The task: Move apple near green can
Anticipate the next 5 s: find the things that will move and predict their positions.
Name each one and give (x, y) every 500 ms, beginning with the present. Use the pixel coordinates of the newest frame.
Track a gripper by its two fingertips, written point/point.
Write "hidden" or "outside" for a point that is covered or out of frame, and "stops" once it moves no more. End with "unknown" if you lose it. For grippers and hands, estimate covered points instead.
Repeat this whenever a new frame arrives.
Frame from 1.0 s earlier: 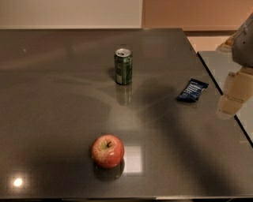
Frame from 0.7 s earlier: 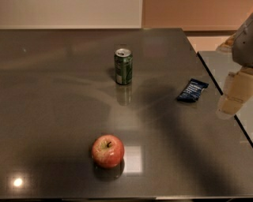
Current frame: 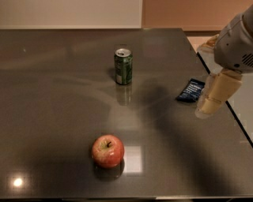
red apple: (108, 151) (108, 151) (108, 151) (108, 151) (108, 151) (108, 151) (108, 151) (108, 151) (102, 144) (106, 142) (114, 135)
robot gripper: (200, 116)/(198, 49) (174, 120)/(172, 53) (155, 128)/(150, 62) (143, 139)/(132, 73) (138, 151)/(118, 86) (133, 163)/(104, 98) (127, 168)/(97, 108) (121, 168)/(93, 116) (110, 157)/(94, 128) (114, 155)/(98, 126) (120, 148)/(107, 118)

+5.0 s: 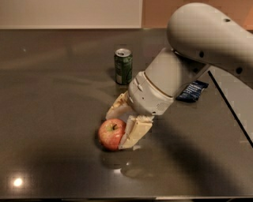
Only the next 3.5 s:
red apple: (114, 135) (127, 119) (140, 102) (144, 92) (147, 82) (146, 82) (145, 81) (144, 79)
robot gripper: (120, 148)/(107, 118) (130, 131)/(122, 103) (142, 112)/(139, 88) (144, 102)/(143, 79) (147, 92)/(148, 70) (145, 90)/(147, 70) (144, 89)/(146, 69) (143, 87)/(146, 68)

